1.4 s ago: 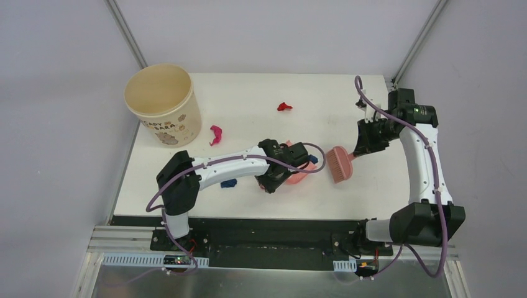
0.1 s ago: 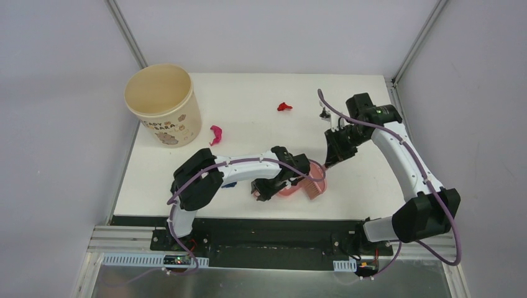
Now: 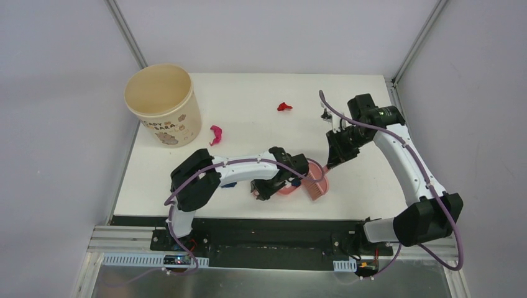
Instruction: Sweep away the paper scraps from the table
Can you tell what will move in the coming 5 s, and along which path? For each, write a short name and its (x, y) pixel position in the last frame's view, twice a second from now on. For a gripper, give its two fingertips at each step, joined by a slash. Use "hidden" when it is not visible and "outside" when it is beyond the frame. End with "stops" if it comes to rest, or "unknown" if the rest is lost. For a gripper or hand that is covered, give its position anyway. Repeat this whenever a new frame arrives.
pink dustpan: (286, 182) (277, 156) (268, 131) (245, 108) (209, 84) (174, 61) (167, 64) (163, 64) (161, 63) (175, 54) (214, 65)
pink hand brush: (316, 181) (319, 179) (321, 176) (317, 172) (313, 167) (315, 165) (315, 165) (315, 165) (315, 165) (316, 164) (311, 153)
dark blue paper scrap: (295, 182) (290, 155) (285, 129) (258, 103) (215, 79) (173, 70) hidden hidden hidden hidden hidden
robot's left gripper: (255, 192)/(258, 197) (263, 184)/(266, 189) (252, 168)/(257, 172) (226, 142)/(232, 145) (207, 124)/(213, 123) (197, 93)/(200, 89) (199, 81)/(198, 77) (193, 76)/(189, 72) (191, 73)/(187, 70) (196, 75)/(193, 71) (244, 113)/(248, 113)
robot's right gripper: (329, 166)/(330, 166) (353, 156)/(354, 156) (347, 162)/(347, 162) (336, 167)/(336, 167) (334, 162)/(334, 162) (337, 160)/(337, 160) stops

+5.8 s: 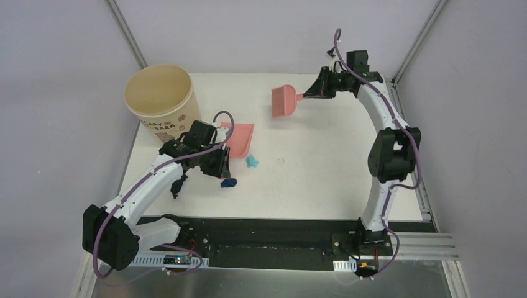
pink dustpan: (236, 142) (234, 137) (223, 130) (214, 124) (213, 124) (212, 124) (204, 122) (197, 120) stops
pink hand brush: (287, 100) (269, 85) hidden hidden hidden hidden (253, 106) (225, 130) (235, 147) (258, 145) (244, 161)
red paper scrap: hidden (284, 107) hidden hidden hidden (292, 130) (287, 142) stops
magenta paper scrap: hidden hidden hidden hidden hidden hidden (216, 135) hidden (236, 137) hidden hidden
light blue paper scrap: (252, 161) (252, 161) (252, 161) (252, 161) (252, 161) (252, 161) (252, 161) (252, 161) (252, 161) (274, 159) (282, 158)
robot's left gripper: (225, 174)/(230, 175) (225, 169)/(230, 170) (216, 160)/(222, 161) (213, 157)/(218, 158) (212, 157)/(217, 158) (212, 157)/(217, 157) (203, 154)/(209, 154) stops
robot's right gripper: (305, 96)/(305, 96) (281, 83)/(281, 82) (289, 111)/(289, 110) (288, 97)/(288, 97) (308, 88)/(308, 88) (290, 107)/(290, 106) (266, 102)/(266, 102) (240, 122)/(240, 122) (246, 139)/(246, 139) (287, 133)/(287, 133) (251, 154)/(252, 154)

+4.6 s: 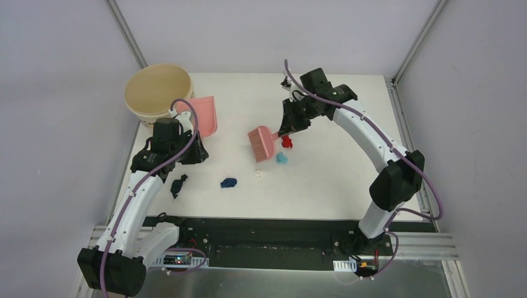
pink dustpan: (200, 119) (199, 119) (205, 122) (233, 122) (259, 147) (266, 181) (269, 189) (271, 187) (267, 183) (256, 181) (253, 182)
pink hand brush: (263, 142) (237, 168) (261, 161) (296, 143) (323, 137) (328, 131) (307, 122) (287, 148) (286, 155) (293, 132) (285, 126)
red paper scrap: (287, 142) (287, 142) (287, 142) (287, 142) (287, 142) (287, 142) (287, 142) (281, 166) (272, 183) (261, 180) (258, 181)
light blue paper scrap: (282, 158) (282, 158) hidden (284, 156) (284, 156) (284, 156) (284, 156) (277, 175) (266, 188) (257, 185) (254, 186)
dark blue paper scrap: (229, 183) (229, 183) (257, 170) (274, 162) (274, 162) hidden hidden hidden hidden hidden hidden
robot's left gripper: (202, 154)/(207, 153) (201, 153)/(207, 153) (205, 155)/(211, 154) (214, 160)/(218, 160) (239, 170)/(244, 173) (235, 204)/(240, 208) (237, 209)/(242, 213) (242, 207)/(246, 211) (242, 204)/(246, 208) (234, 201)/(239, 204) (224, 206)/(229, 209)
robot's right gripper: (280, 135)/(280, 135) (247, 156)/(247, 156) (270, 149)/(270, 149) (312, 131)/(312, 131) (339, 141)/(339, 141) (342, 130)/(343, 130) (312, 121)/(313, 121) (289, 139)/(289, 139) (299, 152)/(299, 152) (306, 129)/(307, 128) (282, 108)/(282, 107)

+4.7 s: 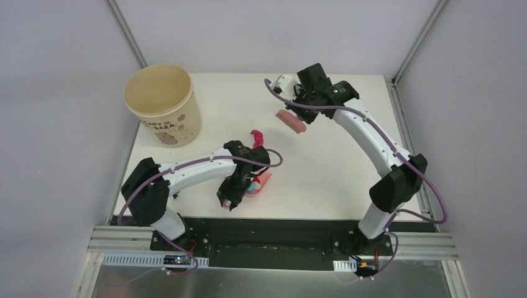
pink dustpan: (252, 182) (254, 182) (257, 183) (264, 177) (270, 170) (268, 165) (263, 146) (254, 119) (230, 79) (185, 59) (163, 55)
pink hand brush: (292, 120) (280, 131) (267, 141) (272, 147) (290, 136) (308, 145) (314, 150) stops
red paper scrap: (256, 180) (259, 181) (262, 182) (269, 177) hidden hidden hidden (253, 119) (229, 81) (183, 63) hidden
magenta paper scrap: (257, 137) hidden hidden (276, 169) (278, 154) (289, 155) stops
light blue paper scrap: (253, 186) (255, 186) (258, 187) (263, 184) (267, 182) (266, 178) (260, 159) (252, 129) (232, 90) (189, 69) hidden
robot's left gripper: (225, 206)/(230, 209) (226, 207)/(232, 209) (233, 207)/(238, 209) (237, 204)/(242, 206) (245, 196)/(250, 200) (242, 193)/(247, 197) (240, 189)/(245, 192) (235, 154)/(241, 156) (232, 116)/(237, 116) (204, 88)/(207, 85) (191, 67)/(188, 63)
robot's right gripper: (300, 117)/(300, 117) (269, 110)/(269, 109) (262, 129)/(262, 129) (278, 143)/(278, 142) (304, 129)/(304, 128) (330, 141)/(331, 141) (334, 146)/(335, 146) (334, 159)/(334, 159) stops

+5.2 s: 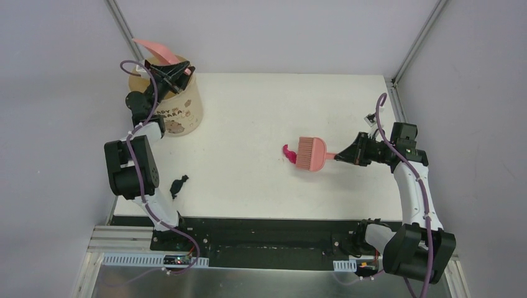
pink dustpan: (161, 54) (167, 41) (249, 109) (260, 169) (267, 178) (268, 180) (268, 179) (268, 176) (268, 174) (239, 155) (189, 139)
pink hand brush: (314, 154) (314, 155) (314, 155) (315, 154) (316, 155) (316, 155) (316, 156) (317, 156) (318, 156) (291, 161) (229, 166)
robot's left gripper: (191, 65)/(187, 61) (200, 64)/(199, 61) (248, 148)/(253, 147) (236, 194)/(241, 196) (242, 201)/(247, 204) (245, 194)/(252, 199) (242, 199)/(249, 203) (247, 198)/(254, 202) (247, 201)/(252, 204) (226, 175)/(232, 177) (182, 177)/(188, 176)
robot's right gripper: (336, 157)/(336, 157) (336, 157)/(336, 157) (336, 157)/(336, 157) (337, 157)/(337, 157) (337, 157)/(338, 157) (337, 157)/(338, 157) (337, 158)/(338, 158) (337, 158)/(337, 158) (337, 158)/(337, 158) (314, 156)/(314, 156) (244, 157)/(245, 157)

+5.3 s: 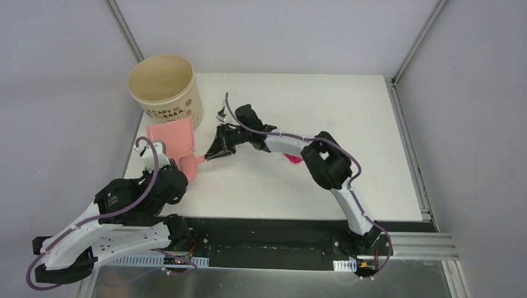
pink dustpan: (171, 140) (174, 139) (185, 142) (215, 159) (246, 178) (266, 187) (275, 184) (279, 181) (282, 183) (287, 187) (290, 188)
pink hand brush: (189, 166) hidden (217, 181) (261, 155) (307, 128) (319, 122) (300, 151) (296, 162) (307, 148) (307, 161) (306, 171)
magenta paper scrap: (292, 154) hidden (292, 154) (292, 154) (292, 154) (292, 154) (284, 172) (282, 185) (287, 182) (289, 187) (288, 190)
black paper scrap: hidden hidden (228, 189) (258, 182) (289, 176) (302, 173) (303, 173) (305, 172) (306, 171) hidden hidden
robot's left gripper: (176, 178)/(183, 177) (178, 176)/(185, 175) (185, 178)/(192, 178) (210, 188)/(217, 189) (231, 199)/(236, 202) (239, 201)/(243, 205) (248, 199)/(253, 202) (252, 200)/(257, 204) (250, 204)/(255, 207) (255, 213)/(260, 216) (263, 211)/(268, 214)
robot's right gripper: (206, 158)/(206, 158) (190, 171)/(190, 171) (233, 171)/(234, 171) (304, 149)/(304, 149) (339, 114)/(340, 114) (330, 112)/(331, 112) (301, 140)/(301, 140) (309, 146)/(309, 145) (332, 129)/(332, 128) (334, 140)/(334, 140) (313, 157)/(314, 157)

